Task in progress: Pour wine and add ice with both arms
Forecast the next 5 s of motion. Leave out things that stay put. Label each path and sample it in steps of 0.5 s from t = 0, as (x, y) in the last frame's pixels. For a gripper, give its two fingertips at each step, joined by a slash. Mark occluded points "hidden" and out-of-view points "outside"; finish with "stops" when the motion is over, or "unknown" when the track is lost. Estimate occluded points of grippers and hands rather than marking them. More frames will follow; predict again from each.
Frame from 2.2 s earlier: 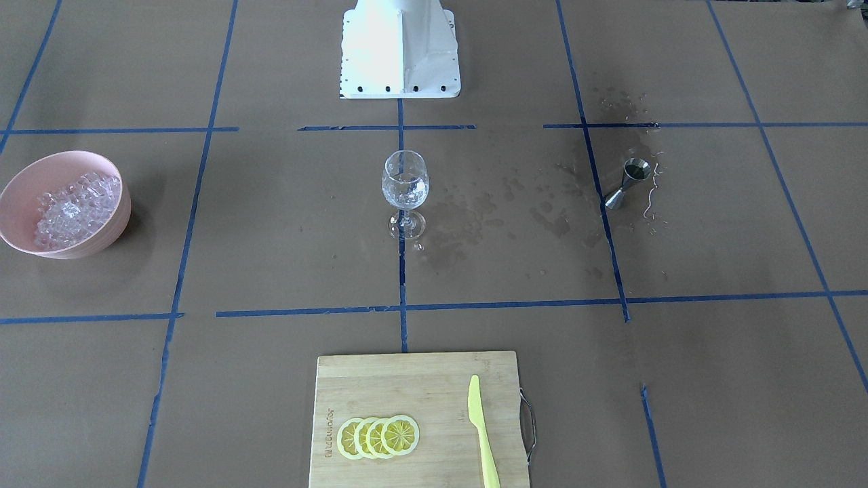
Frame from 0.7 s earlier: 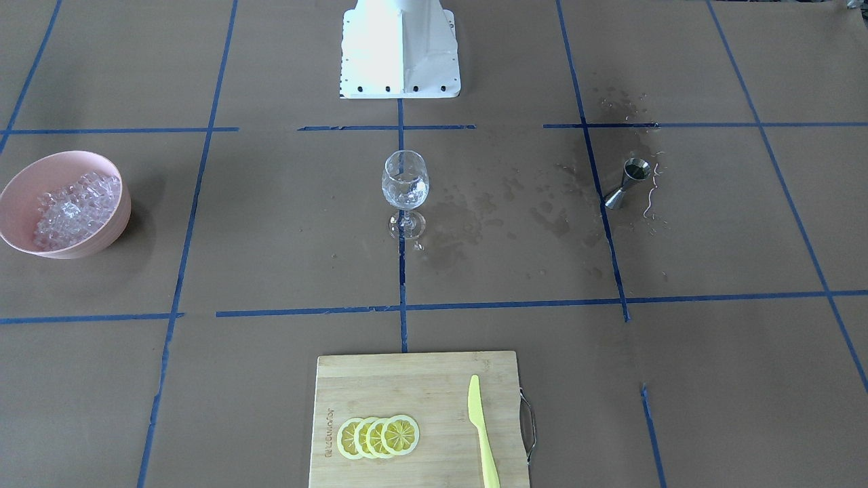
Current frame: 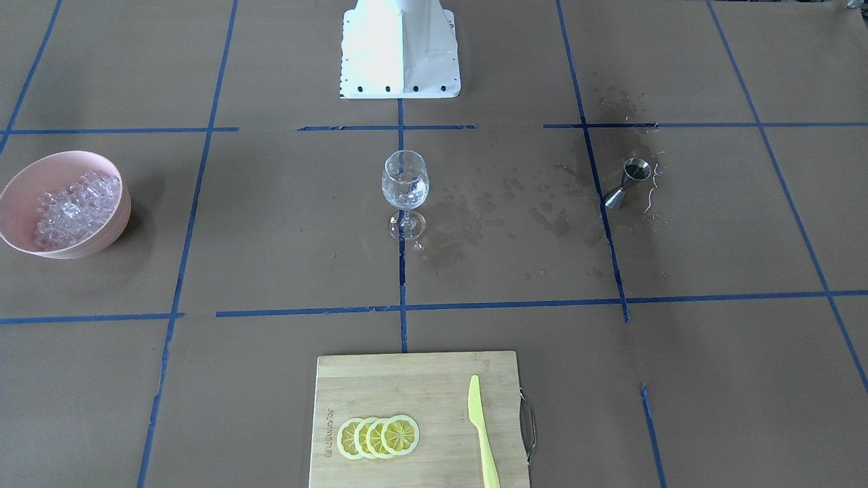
robot's left gripper: outside outside/(860, 153) (823, 199)/(766, 172) (751, 195)/(698, 171) (702, 190)/(651, 173) (673, 177)/(625, 165) (661, 182)/(615, 172) (652, 193)/(607, 184) (652, 196)/(611, 189) (637, 197)/(614, 193) (631, 196)/(609, 191)

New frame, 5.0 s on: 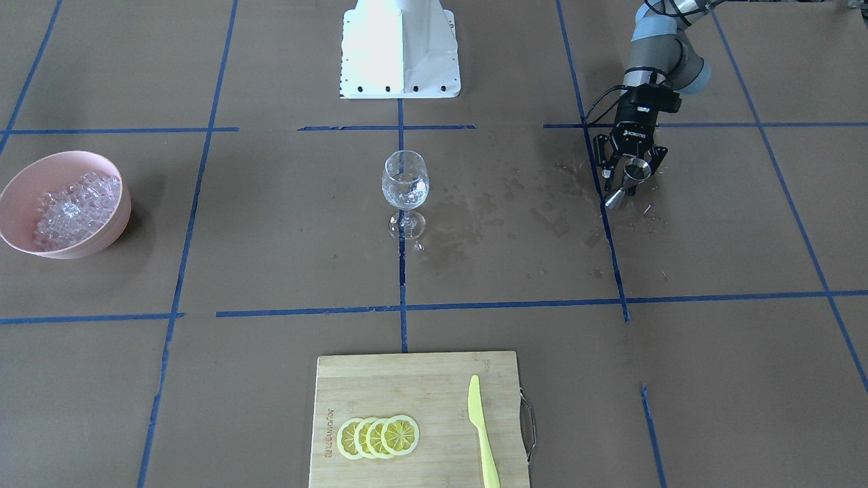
steel jigger: (628, 182) (628, 182) (629, 181) (632, 178) (635, 175) (622, 155) (582, 134) (527, 118) (493, 122) (463, 131) (447, 138)
robot's left gripper: (631, 196)/(609, 191) (634, 195)/(612, 191) (635, 195)/(615, 191) (632, 194)/(622, 193) (634, 190)/(624, 187) (630, 174)/(619, 171) (572, 136)/(562, 131) (522, 132)/(514, 125) (492, 155)/(485, 147) (461, 159)/(454, 150) (451, 155)/(444, 147)

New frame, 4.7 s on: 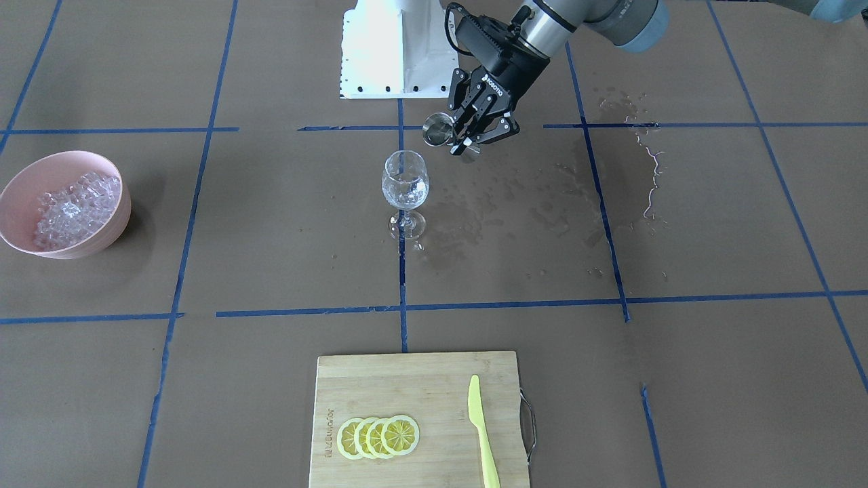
steel jigger: (449, 136) (445, 140) (442, 141) (439, 140) (435, 135) (433, 131) stops
robot's left gripper: (455, 156)/(448, 147) (453, 157)/(446, 149) (455, 159)/(447, 151) (451, 153)/(443, 146) (446, 146)/(439, 139) (447, 143)/(440, 136) stops

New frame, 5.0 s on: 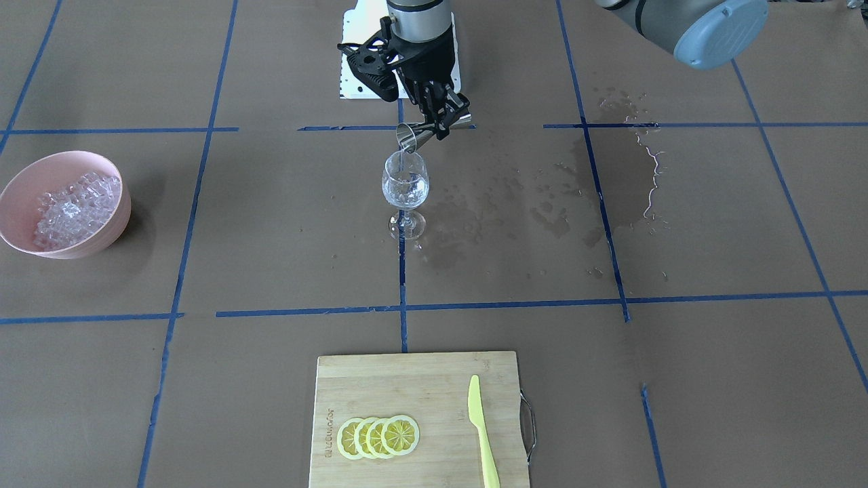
steel jigger: (429, 130) (430, 132) (432, 135) (435, 137) (441, 140) (448, 145) (455, 149) (525, 161) (597, 174) (644, 180) (652, 175)
robot's left gripper: (445, 139)/(437, 133) (447, 138)/(439, 132) (448, 145)/(440, 139) (452, 146)/(444, 140) (452, 144)/(444, 138) (452, 145)/(444, 138) (470, 158)/(461, 152) (512, 171)/(503, 164) (587, 181)/(577, 175) (664, 200)/(652, 195) (663, 193)/(652, 189)

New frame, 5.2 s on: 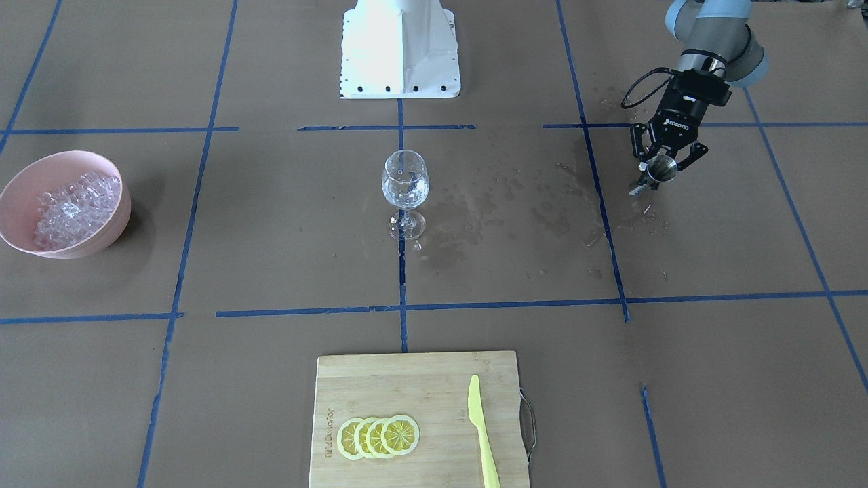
steel jigger: (655, 174) (653, 170) (649, 170) (644, 173) (639, 177) stops
robot's left gripper: (653, 190)/(643, 186) (650, 184)/(639, 181) (644, 188)/(633, 185) (637, 191)/(627, 189) (636, 191)/(626, 189) (637, 192)/(626, 189) (645, 192)/(617, 185) (657, 187)/(613, 177) (664, 182)/(620, 171) (663, 171)/(617, 158) (671, 160)/(623, 145)

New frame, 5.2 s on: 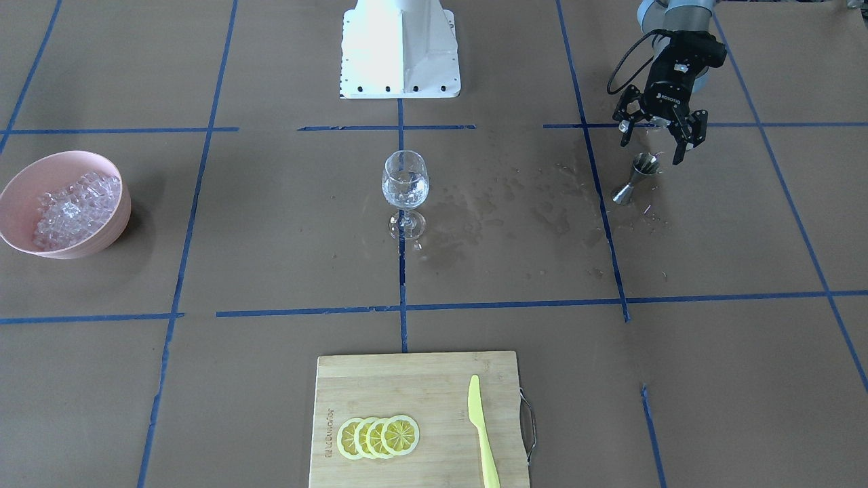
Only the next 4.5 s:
robot's left gripper: (676, 162)/(627, 146) (710, 192)/(654, 178) (775, 235)/(713, 216) outside/(818, 232) outside outside/(866, 187) outside/(844, 157) outside/(864, 152) outside outside

